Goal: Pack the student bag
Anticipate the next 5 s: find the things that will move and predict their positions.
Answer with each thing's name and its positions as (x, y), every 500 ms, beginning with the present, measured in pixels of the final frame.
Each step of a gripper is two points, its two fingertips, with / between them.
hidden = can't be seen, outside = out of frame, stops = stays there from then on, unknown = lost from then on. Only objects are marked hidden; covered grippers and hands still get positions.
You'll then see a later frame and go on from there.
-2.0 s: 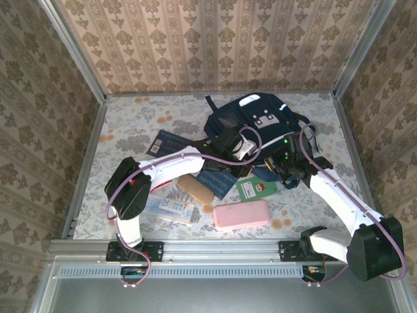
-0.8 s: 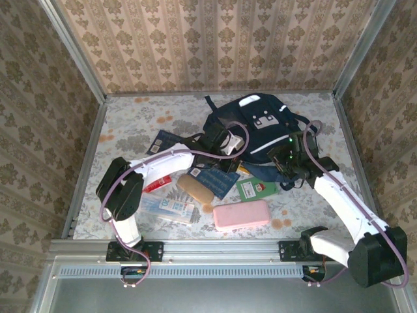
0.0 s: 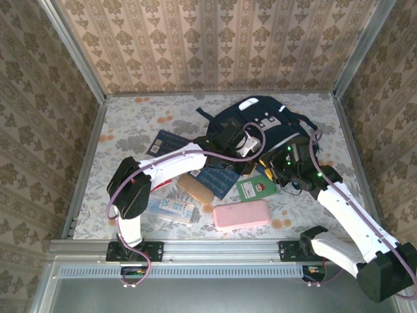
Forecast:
navy backpack: (263, 136) (263, 136) (263, 136) (263, 135) (263, 135) (262, 135) (262, 135) (261, 135) (260, 135) (257, 135) (246, 136)
robot's left gripper: (253, 169)/(253, 169) (254, 171)/(254, 171) (254, 171)/(254, 171) (253, 170)/(253, 170) (249, 169)/(249, 169) (242, 166)/(242, 166) (236, 163)/(236, 163) (234, 162)/(234, 162) (232, 161)/(232, 161) (228, 158)/(228, 158) (209, 147)/(209, 147)
robot's right gripper: (261, 160)/(266, 170) (261, 160)/(266, 170) (264, 163)/(266, 167) (266, 163)/(266, 164) (267, 162)/(267, 163) (268, 162)/(269, 162) (269, 162)/(269, 162) (270, 161)/(270, 162) (270, 161)/(271, 162) (264, 154)/(271, 162) (258, 146)/(268, 152)

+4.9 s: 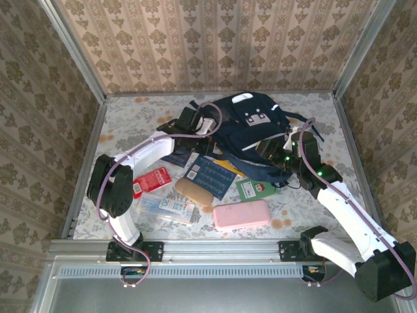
navy backpack: (250, 136) (234, 134) (232, 134) (231, 134) (231, 134) (231, 134) (234, 133) (241, 132) (246, 132) stops
tan glasses case: (194, 192) (187, 200) stops
green booklet: (257, 188) (244, 188) stops
dark blue book: (210, 177) (199, 183) stops
yellow booklet: (233, 158) (222, 157) stops
robot's left gripper: (213, 148)/(213, 148) (191, 133)/(192, 133) (178, 131)/(187, 131) (172, 152)/(181, 149) (179, 159)/(188, 155) (181, 161)/(189, 157) (180, 160)/(188, 157) (178, 157)/(186, 154) (178, 157)/(186, 154) (179, 158)/(187, 155) (181, 159)/(189, 156)
robot's right gripper: (259, 146)/(268, 152) (257, 149)/(268, 154) (251, 156)/(263, 158) (231, 136)/(244, 131) (232, 137)/(241, 129) (231, 147)/(237, 140) (235, 144)/(235, 144) (250, 114)/(250, 114) (268, 79)/(273, 78) (246, 146)/(251, 134) (249, 149)/(250, 145)

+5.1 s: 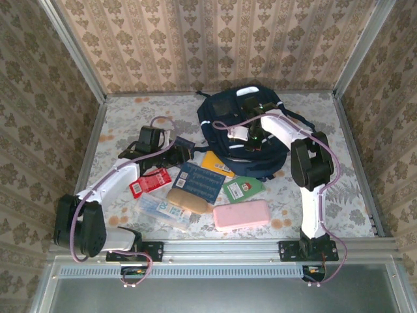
navy backpack: (246, 132) (246, 130) (252, 128) (268, 123) (268, 146) (266, 151) (263, 152) (260, 153) (255, 151) (253, 149) (253, 148)
robot's left gripper: (181, 159)/(189, 156) (181, 157)/(188, 154) (175, 152)/(184, 149) (173, 150)/(182, 148) (164, 165)/(175, 159) (178, 162)/(192, 155) (215, 142)/(227, 137) (217, 131)/(228, 132) (217, 133)/(217, 133) (211, 131)/(211, 131) (210, 121)/(210, 120)
robot's right gripper: (249, 148)/(249, 147) (252, 124)/(252, 123) (262, 91)/(262, 90) (279, 85)/(280, 85) (261, 118)/(262, 118) (251, 126)/(252, 126) (243, 130)/(243, 130) (241, 129)/(242, 129) (241, 129)/(242, 129) (248, 123)/(249, 123) (243, 118)/(246, 121)

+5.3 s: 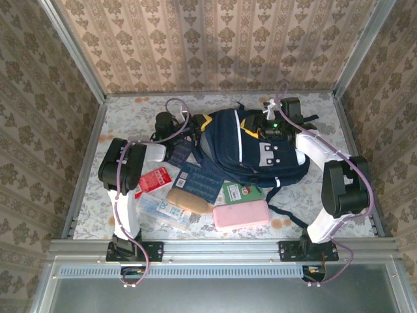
robot's left gripper: (210, 119)/(210, 119) (210, 118)/(210, 118) (209, 117)/(209, 117) (210, 117)/(210, 117) (210, 117)/(210, 117) (204, 127)/(205, 121) (183, 133)/(191, 128) (169, 170)/(183, 164) (195, 115)/(208, 113) (208, 118)/(218, 119) (206, 123)/(206, 123)
robot's right gripper: (241, 126)/(245, 130) (233, 136)/(234, 137) (236, 128)/(236, 128) (230, 133)/(232, 136) (227, 136)/(227, 136) (237, 128)/(237, 128) (253, 116)/(253, 116) (244, 126)/(244, 126) (240, 130)/(240, 131) stops

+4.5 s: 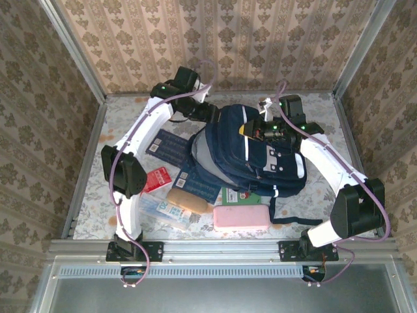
navy backpack: (248, 151) (247, 152) (246, 147) (245, 145) (249, 147) (251, 147) (253, 148) (253, 149) (253, 149) (253, 148) (257, 147)
tan glasses case: (187, 200) (187, 200) (187, 200) (187, 200) (187, 200) (187, 200) (190, 201) (192, 197) (184, 170) (213, 143) hidden
robot's left gripper: (208, 118)/(217, 119) (205, 123)/(206, 123) (205, 126)/(207, 122) (180, 136)/(189, 129) (166, 207)/(185, 194) (170, 206)/(188, 190) (177, 202)/(188, 190) (179, 195)/(187, 185) (172, 170)/(179, 159) (201, 141)/(208, 132) (245, 147)/(253, 134)
robot's right gripper: (239, 131)/(240, 132) (241, 129)/(241, 129) (247, 119)/(247, 119) (251, 117)/(251, 117) (253, 120)/(253, 120) (254, 121)/(254, 122) (256, 122)/(256, 123) (256, 122)/(257, 123) (256, 122)/(257, 122) (255, 121)/(255, 121) (255, 118)/(256, 118)

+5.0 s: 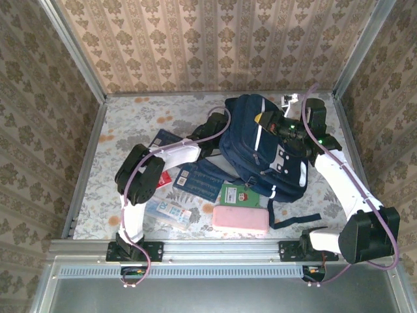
navy backpack: (257, 147) (256, 147) (257, 147) (260, 147) (265, 147) stops
pink pencil case: (240, 219) (240, 220) (240, 221) (239, 224) (239, 226) (239, 226) (239, 227) (242, 225) (249, 215) stops
robot's left gripper: (244, 147)/(253, 134) (246, 146)/(256, 129) (213, 146)/(228, 134) (188, 158)/(207, 153) (217, 196)/(224, 221) (227, 206)/(224, 230) (235, 209)/(229, 233) (237, 210)/(232, 232) (233, 208)/(232, 219) (231, 203)/(229, 225) (233, 200)/(231, 224)
robot's right gripper: (255, 118)/(256, 118) (256, 118)/(257, 118) (261, 117)/(261, 117) (264, 119)/(264, 119) (272, 115)/(272, 116) stops

